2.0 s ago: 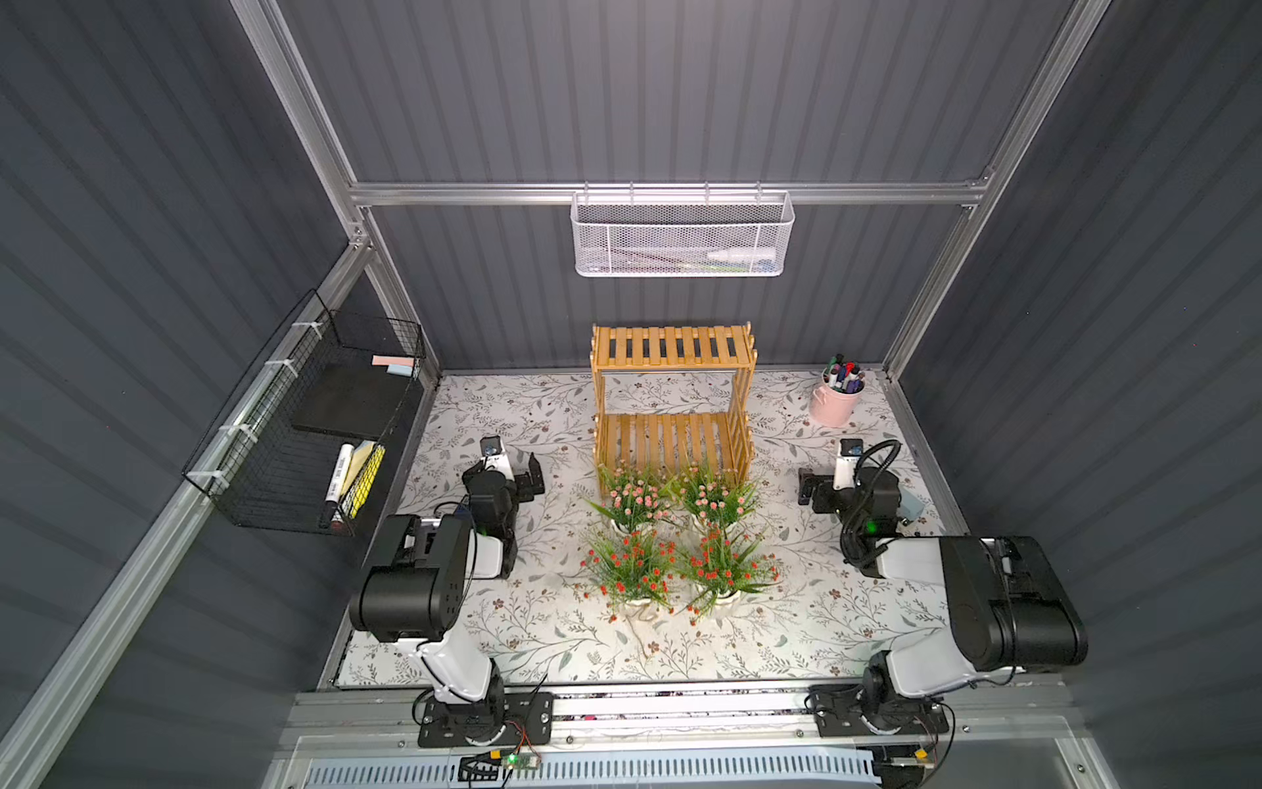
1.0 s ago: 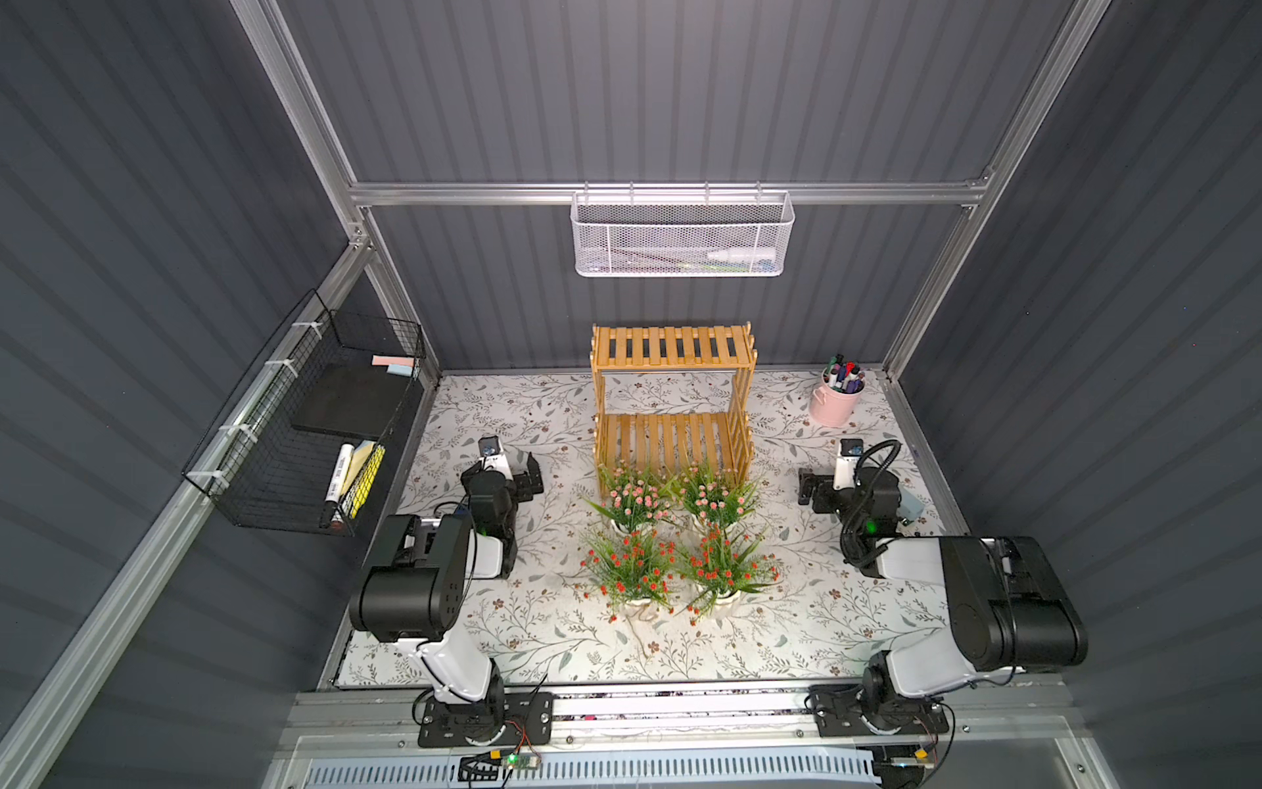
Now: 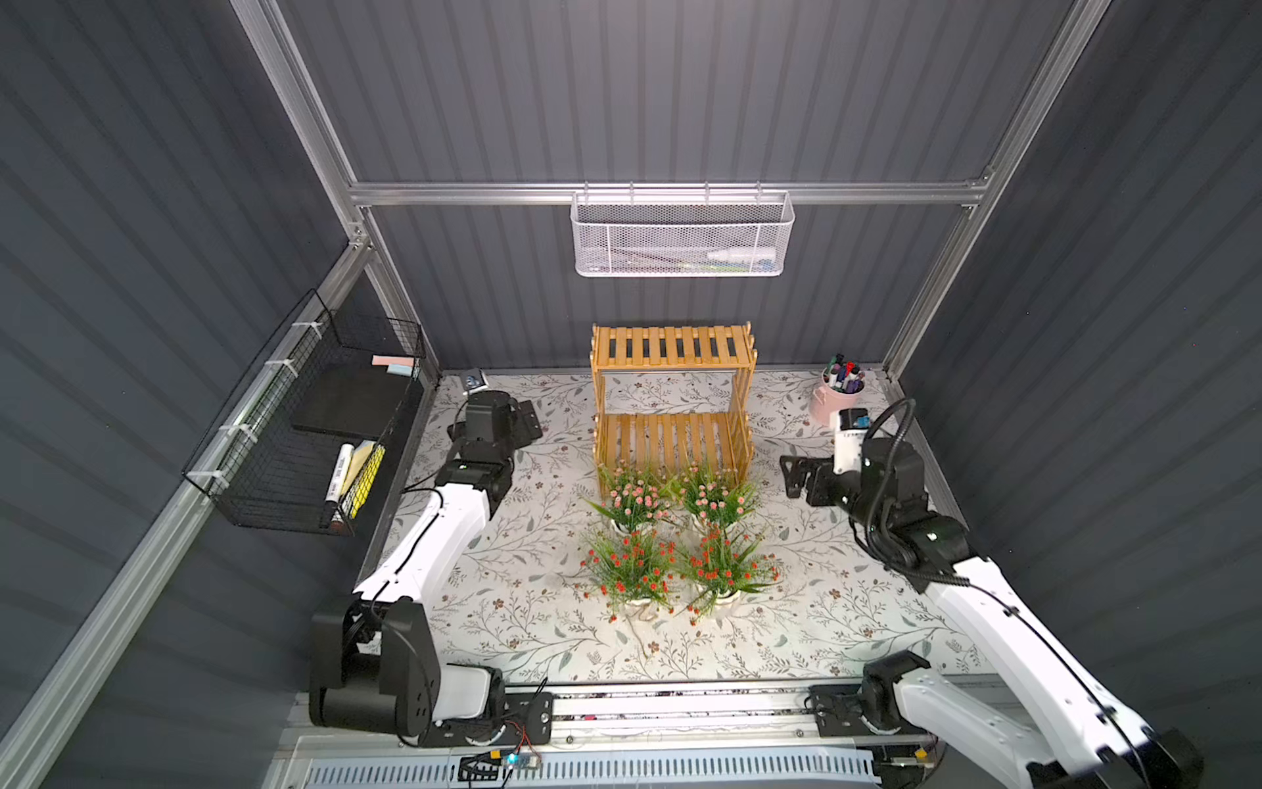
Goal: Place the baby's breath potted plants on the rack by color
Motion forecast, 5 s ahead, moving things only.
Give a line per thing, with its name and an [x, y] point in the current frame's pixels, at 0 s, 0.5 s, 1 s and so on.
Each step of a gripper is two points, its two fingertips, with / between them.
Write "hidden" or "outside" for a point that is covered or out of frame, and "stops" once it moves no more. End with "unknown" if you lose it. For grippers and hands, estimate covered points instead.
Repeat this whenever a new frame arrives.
red-flowered potted plant: [726, 568] [726, 568] [726, 568] [726, 568] [724, 567] [721, 565] [719, 560] [728, 554] [754, 517] [755, 410] [728, 323]
right gripper: [781, 458]/[836, 456] [755, 560]/[809, 537] [734, 639]/[797, 592] [714, 629]/[780, 586] [702, 614]/[767, 579] [695, 597]/[757, 571] [691, 589]/[751, 567] [701, 589]/[760, 565] [721, 555]/[780, 535] [716, 452]/[778, 437] [701, 360]/[757, 349]

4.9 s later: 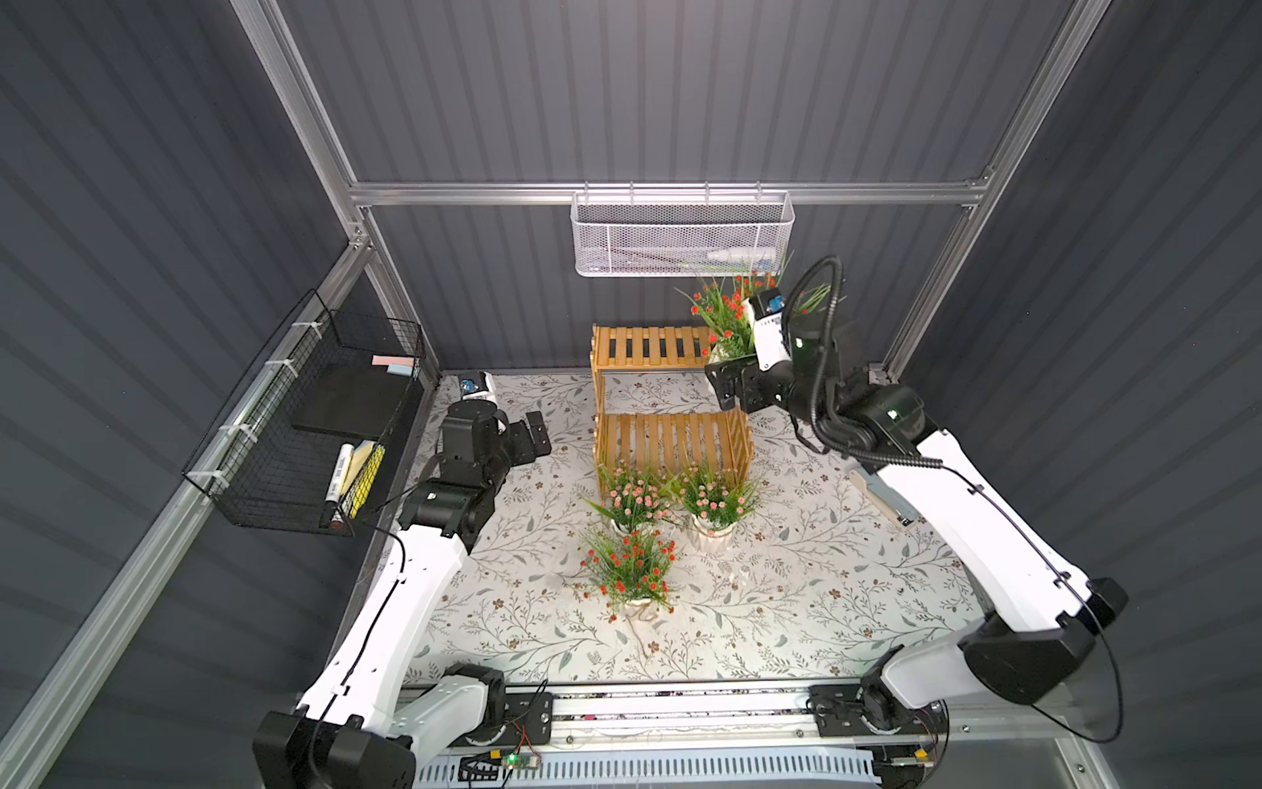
red-flowered potted plant: [734, 329] [704, 298] [702, 302] [701, 303] [700, 304] [700, 304] [701, 305] stops
left gripper: [485, 414]/[538, 412] [491, 422]/[544, 422] [493, 424]/[546, 424] [493, 427]/[546, 427] [493, 428]/[546, 428] [491, 429]/[545, 429] [489, 430]/[544, 430] [489, 432]/[542, 432] [499, 430]/[552, 432] [558, 507]/[609, 515] [593, 572]/[654, 587]
right gripper: [706, 369]/[763, 357] [682, 323]/[734, 316] [680, 327]/[730, 320] [679, 327]/[728, 320] [678, 327]/[728, 320] [678, 329]/[730, 320] [681, 332]/[735, 322] [692, 343]/[747, 331] [700, 412]/[759, 398] [726, 501]/[781, 483] [720, 497]/[775, 480]

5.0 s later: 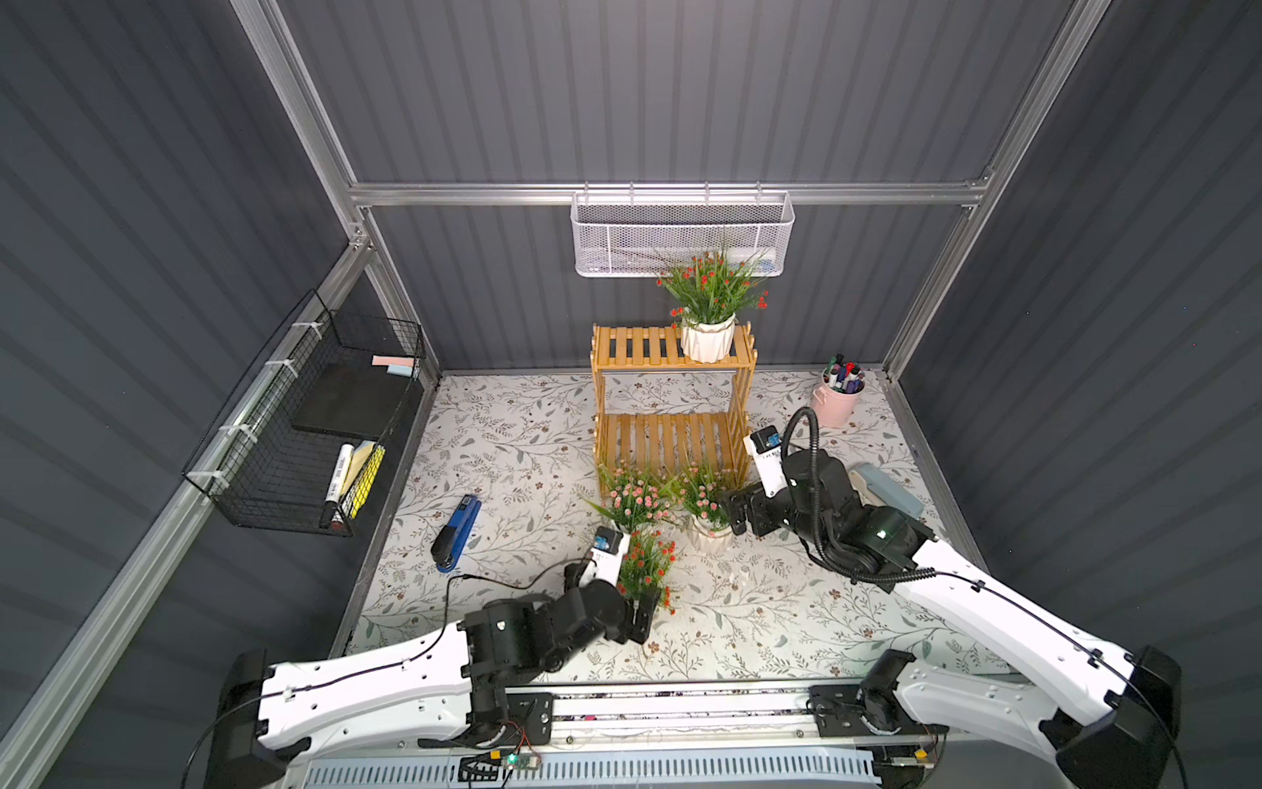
left gripper: [596, 576]/[657, 592] [575, 611]/[657, 618] [567, 620]/[651, 625] [571, 615]/[651, 619] [584, 594]/[659, 603] [592, 578]/[663, 591] [597, 571]/[666, 582] [597, 566]/[663, 576] stops
right gripper: [720, 497]/[775, 479] [716, 495]/[771, 478] [707, 495]/[761, 477] [700, 494]/[752, 476] [698, 493]/[749, 475] [698, 493]/[751, 475] [700, 496]/[752, 478] [702, 498]/[754, 480] [707, 497]/[761, 479] stops

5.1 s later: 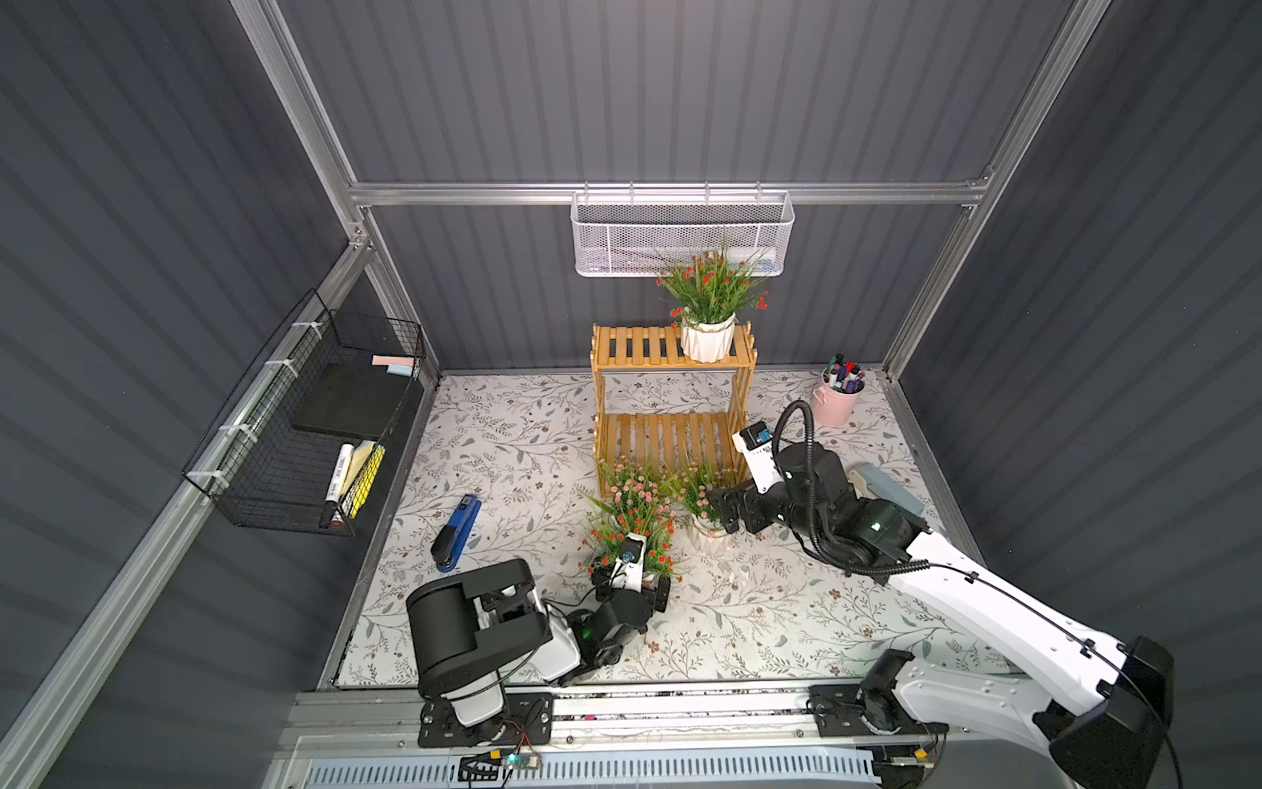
red-flowered potted plant: [633, 546] [629, 535] [629, 499] [632, 458] [625, 379] [631, 329] [632, 304] stops
left gripper: [601, 562]/[666, 572] [596, 552]/[665, 560] [596, 518]/[671, 528] [597, 479]/[674, 486] [596, 408]/[670, 412] [604, 349]/[669, 349] [607, 320]/[668, 318] [607, 318]/[666, 316] [605, 321]/[665, 319] [600, 320]/[668, 318] [592, 321]/[661, 319]
right gripper: [712, 495]/[767, 477] [718, 493]/[773, 475] [724, 491]/[779, 473] [728, 489]/[783, 471] [732, 489]/[787, 472] [736, 491]/[792, 474] stops

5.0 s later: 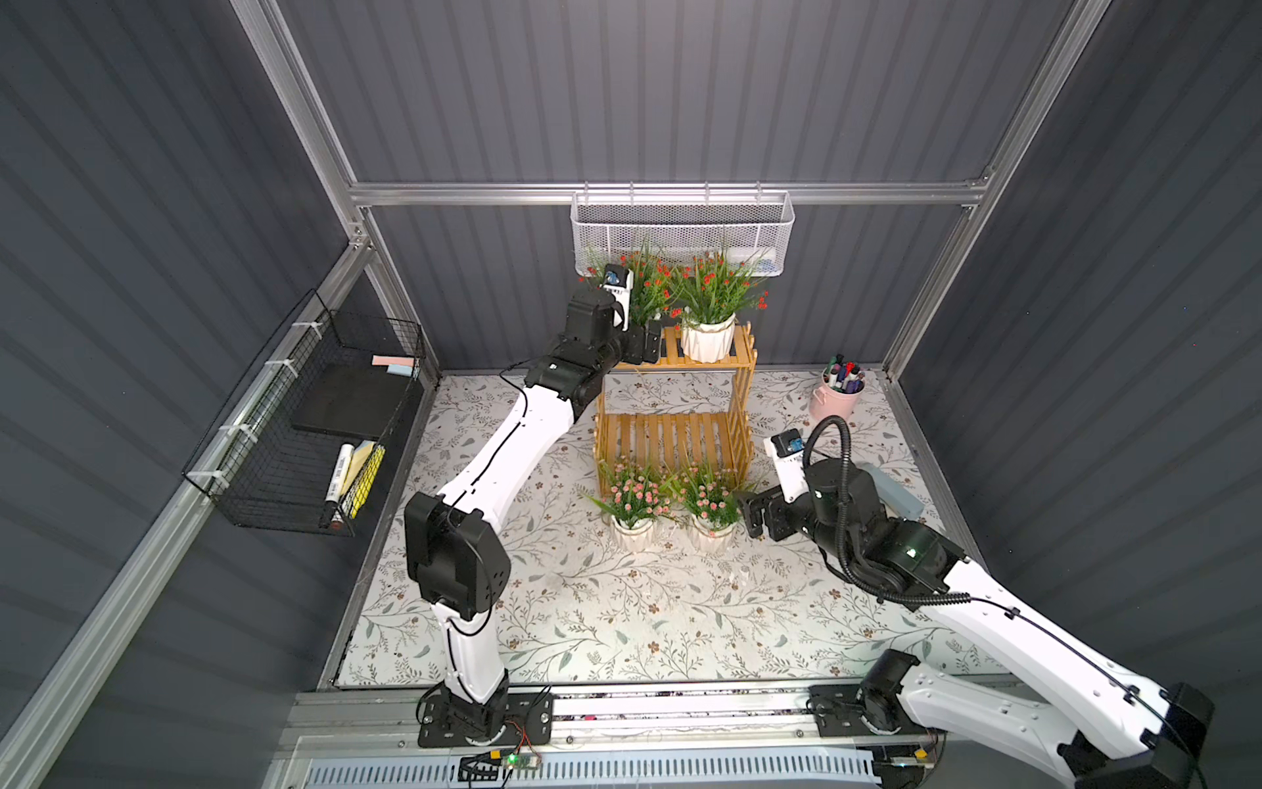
pink-flowered potted plant: [631, 501] [631, 501] [631, 501] [631, 501] [631, 501] [633, 500] [637, 497] [639, 496] [641, 489] [647, 458] [650, 426]
left gripper: [592, 322]/[661, 320] [569, 354]/[634, 354] [581, 468]/[644, 473] [578, 530]/[650, 539] [584, 539]/[659, 549] [591, 527]/[661, 535] [596, 512]/[663, 519] [599, 509]/[664, 517] [601, 503]/[665, 511] [611, 471]/[673, 480] [617, 438]/[676, 444]
right gripper: [739, 499]/[797, 483] [743, 497]/[798, 482] [738, 491]/[793, 475] [731, 489]/[786, 472] [722, 489]/[777, 471] [718, 487]/[773, 469] [718, 485]/[773, 468] [719, 487]/[774, 469] [726, 487]/[781, 469] [735, 488]/[790, 471] [737, 489]/[792, 473]

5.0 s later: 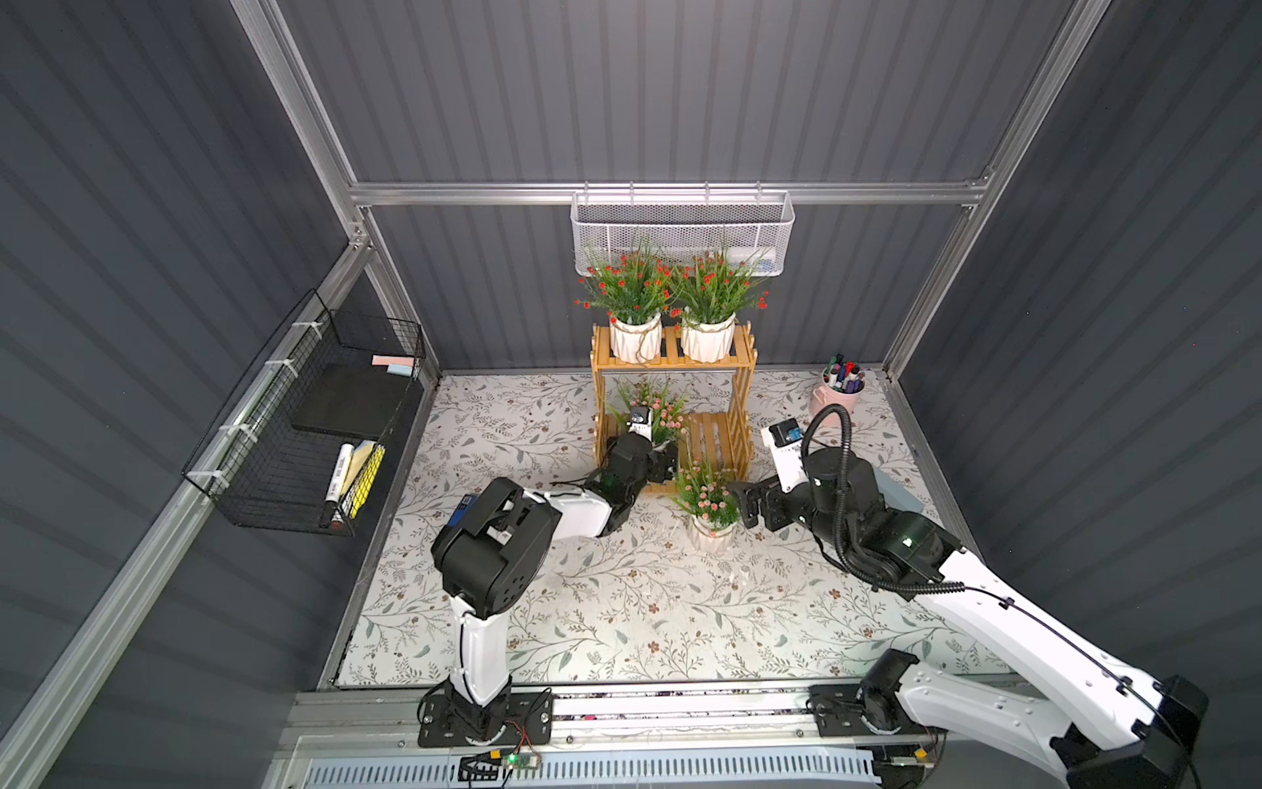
pink-flowered potted plant: [710, 503] [710, 503] [710, 503] [710, 503] [710, 503] [710, 503] [706, 502] [701, 500] [697, 497] [694, 492] [694, 477]
left gripper: [617, 436]/[676, 442] [612, 432]/[672, 437] [611, 428]/[673, 432] [604, 421]/[670, 425] [588, 439]/[652, 444] [578, 473]/[641, 479] [578, 471]/[641, 477] [581, 471]/[644, 476] [578, 473]/[641, 479] [569, 473]/[635, 478] [560, 471]/[629, 473]
right gripper: [738, 489]/[793, 473] [738, 490]/[793, 474] [738, 492]/[793, 477] [738, 503]/[794, 487] [728, 535]/[781, 516] [709, 562]/[762, 541] [699, 541]/[750, 521] [692, 532]/[741, 513] [686, 527]/[734, 509] [683, 522]/[732, 505] [680, 511]/[732, 493]

